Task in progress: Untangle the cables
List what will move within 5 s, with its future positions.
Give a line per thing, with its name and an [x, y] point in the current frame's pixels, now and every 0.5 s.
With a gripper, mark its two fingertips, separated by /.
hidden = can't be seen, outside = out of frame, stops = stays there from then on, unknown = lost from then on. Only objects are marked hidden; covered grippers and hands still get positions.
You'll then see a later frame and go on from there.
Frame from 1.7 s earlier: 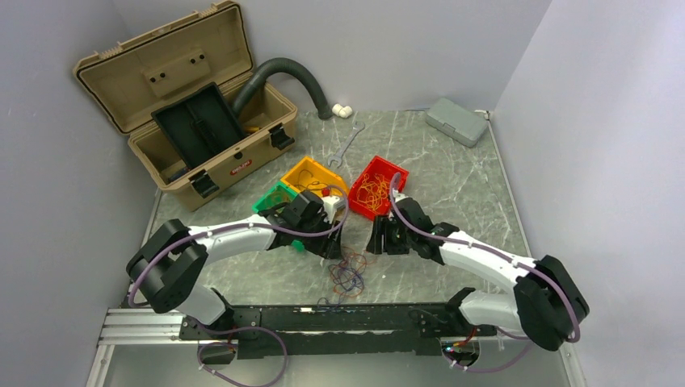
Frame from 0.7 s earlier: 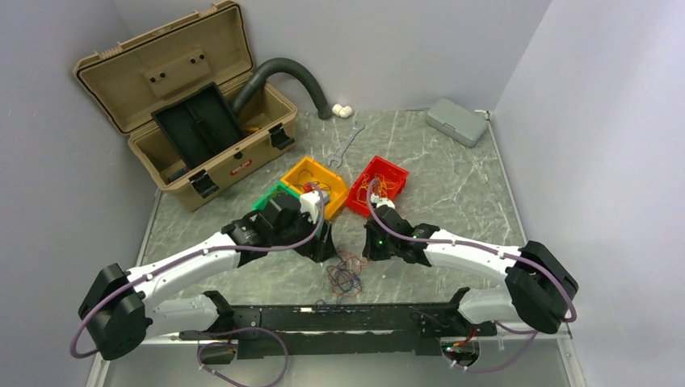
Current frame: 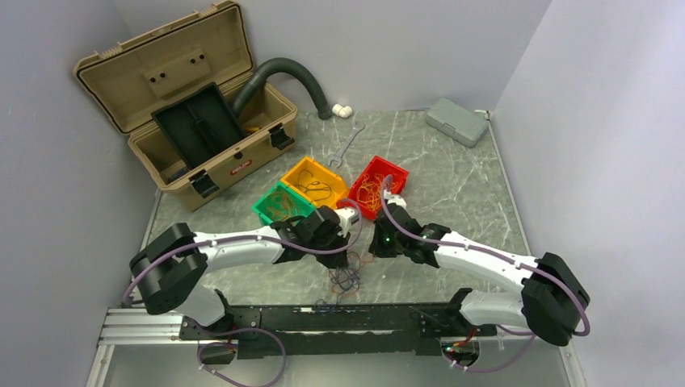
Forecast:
dark purple cable: [344, 280] [333, 268] [324, 257] [324, 253] [325, 246] [295, 223] [260, 215] [238, 214] [238, 204] [267, 195] [245, 186]
orange cable: [348, 275] [349, 258] [349, 245] [344, 244] [344, 245] [354, 232] [364, 223] [372, 217] [369, 223] [352, 246] [348, 250]
robot's left gripper: [347, 264]/[347, 264] [310, 236]/[310, 236] [309, 245]/[309, 245] [309, 244]/[309, 244] [300, 237]/[300, 237] [241, 203]/[241, 203] [169, 183]/[169, 183] [134, 183]/[134, 183] [209, 152]/[209, 152] [230, 146]/[230, 146] [221, 139]/[221, 139]
robot's right gripper: [371, 248]/[371, 248] [427, 230]/[428, 230] [364, 245]/[387, 242] [352, 246]/[372, 243] [379, 239]/[379, 239] [446, 222]/[446, 222] [470, 225]/[470, 225] [491, 231]/[491, 231] [444, 204]/[468, 217] [346, 229]/[365, 212] [298, 230]/[310, 202]

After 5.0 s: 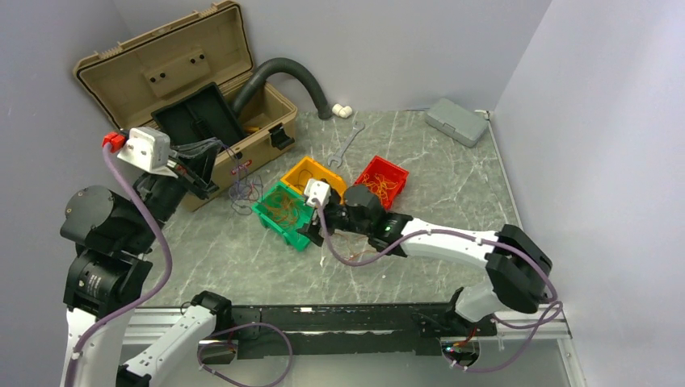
dark purple cable: [243, 185] [254, 214] [212, 180] [256, 156] [311, 154] [309, 175] [314, 185] stops
orange cable: [348, 250] [343, 251] [368, 243] [377, 241] [377, 241] [375, 241] [369, 246] [361, 252] [357, 250] [350, 248] [344, 247]
robot's left gripper: [220, 139]/[220, 139] [214, 134]/[214, 134] [179, 132]/[179, 132] [231, 119]/[231, 119] [286, 118]/[286, 118] [289, 136]/[289, 136] [304, 177]/[304, 177] [296, 171]/[316, 173] [283, 173]/[311, 178] [274, 194]/[302, 201] [257, 194]/[286, 203]
robot's right gripper: [295, 230]/[306, 201] [283, 211]/[283, 210] [413, 199]/[413, 199] [421, 211]/[422, 211] [421, 210]/[422, 210] [420, 206]/[420, 206] [393, 216]/[393, 216] [352, 244]/[378, 236] [355, 242]/[381, 232] [347, 230]/[378, 240] [351, 238]/[375, 259]

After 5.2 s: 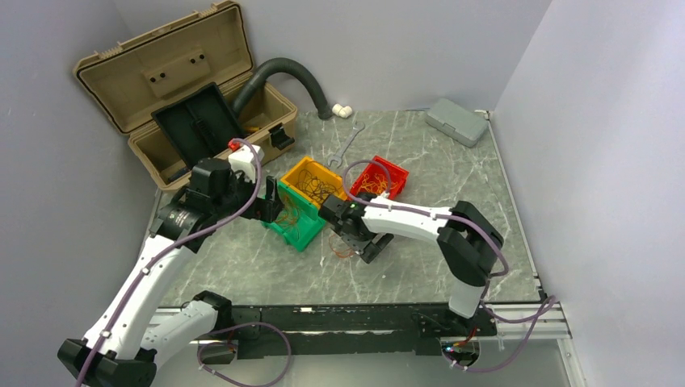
orange cable: [344, 247] [352, 245] [340, 230] [305, 211] [289, 212] [291, 211] stops
robot's left gripper: [254, 196]/[283, 205] [251, 199]/[281, 208] [247, 197]/[277, 204] [231, 194]/[264, 198] [213, 199]/[248, 198] [215, 202]/[249, 200] [229, 198]/[261, 197] [237, 208]/[267, 210] [209, 203]/[240, 203] [209, 192]/[239, 193] unknown
robot's right gripper: [344, 235]/[366, 256] [360, 245]/[360, 245] [344, 221]/[344, 221] [299, 195]/[299, 195] [294, 210]/[294, 210] [287, 220]/[301, 207] [334, 176]/[359, 164] [421, 185]/[451, 187] [435, 199]/[465, 203] [437, 187]/[466, 191] unknown

